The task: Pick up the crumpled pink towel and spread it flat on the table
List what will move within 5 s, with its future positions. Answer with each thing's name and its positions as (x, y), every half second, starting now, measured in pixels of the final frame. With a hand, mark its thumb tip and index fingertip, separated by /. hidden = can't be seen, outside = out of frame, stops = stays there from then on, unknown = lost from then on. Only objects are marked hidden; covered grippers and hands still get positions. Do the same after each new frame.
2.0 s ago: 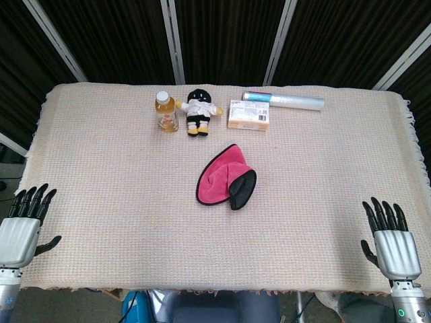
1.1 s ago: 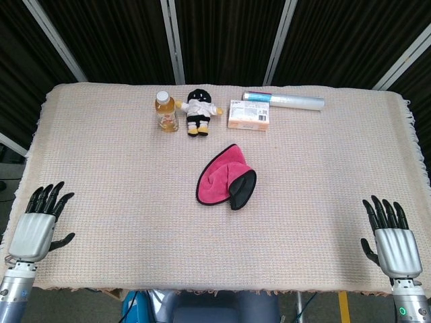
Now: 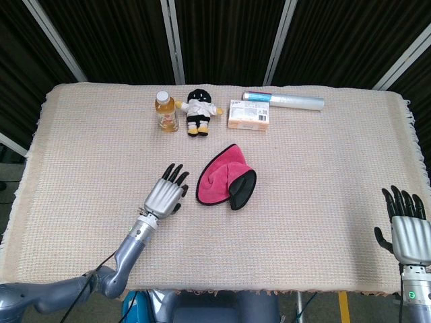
pink towel: (227, 178) (227, 178) (227, 178) (227, 176) (234, 174) (254, 172) (262, 173) (269, 168) (271, 167) (270, 168) (267, 169)
left robot hand: (180, 205)/(184, 195) (199, 203)/(203, 195) (200, 203)/(203, 196) (200, 198)/(203, 192) (216, 183)/(219, 178) (255, 154)/(259, 149) (268, 154)/(273, 149) (281, 147)/(286, 142) (280, 146)/(285, 141) (278, 144)/(282, 139) (274, 143)/(279, 138)
right robot hand: (376, 227)/(383, 189) (378, 227)/(387, 188) (379, 227)/(388, 188) (376, 227)/(385, 188) (364, 221)/(372, 182) (325, 206)/(329, 170) (303, 203)/(308, 170) (291, 201)/(298, 173) (297, 192)/(308, 165) (300, 191)/(311, 164) (301, 192)/(309, 170)

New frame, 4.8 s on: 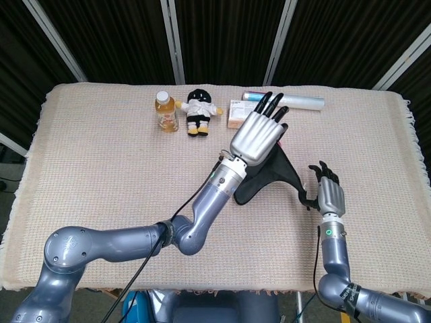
pink towel: (268, 168) (266, 171) (263, 173) (266, 169) (264, 158) (260, 144) (258, 147) (248, 165) (242, 178) (242, 186) (242, 193)
left robot hand: (275, 143)/(279, 137) (273, 145)/(279, 140) (266, 145)/(271, 141) (245, 143)/(249, 137) (230, 138)/(233, 133) (226, 131)/(228, 126) (219, 149)/(220, 143) (202, 185)/(202, 180) (205, 203)/(204, 199) (205, 214)/(205, 210) (202, 225)/(202, 220)
right robot hand: (300, 192)/(309, 166) (303, 191)/(309, 176) (306, 186)/(310, 177) (307, 165)/(309, 156) (301, 142)/(302, 133) (293, 126)/(294, 117) (299, 140)/(300, 131) (302, 175)/(302, 166) (294, 200)/(294, 192) (292, 213)/(292, 206) (293, 226)/(292, 219)

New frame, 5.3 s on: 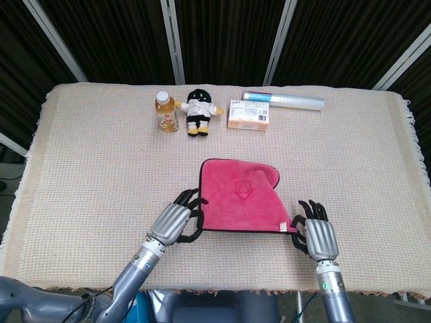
pink towel: (241, 197) (240, 204) (238, 209) (242, 211) (245, 214) (246, 217) (246, 217) (246, 217) (246, 217) (245, 218) (241, 221)
left robot hand: (201, 231)/(200, 227) (196, 238)/(196, 234) (193, 244)/(193, 240) (195, 248)/(195, 242) (189, 249)/(193, 234) (179, 246)/(189, 220) (163, 233)/(176, 215) (189, 233)/(201, 217) (201, 251)/(218, 237) (196, 266)/(214, 253) (190, 270)/(208, 258)
right robot hand: (294, 234)/(293, 227) (294, 243)/(293, 237) (292, 250)/(291, 242) (296, 250)/(296, 243) (306, 250)/(305, 233) (318, 249)/(316, 215) (343, 238)/(343, 203) (347, 234)/(349, 199) stops

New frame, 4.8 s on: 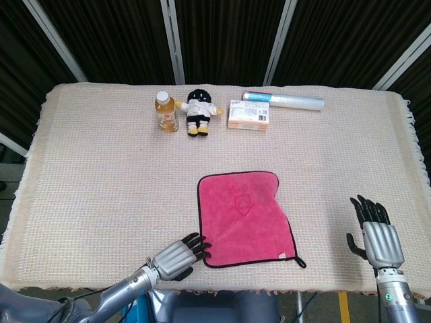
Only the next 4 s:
pink towel: (243, 219) (239, 222) (237, 223) (237, 223) (237, 223) (235, 222) stops
left robot hand: (193, 269)/(211, 256) (185, 272)/(204, 259) (188, 256)/(208, 239) (193, 227)/(211, 210) (190, 212)/(205, 195) (183, 209)/(199, 194) (178, 208)/(194, 192) (180, 213)/(196, 183) (145, 220)/(154, 178)

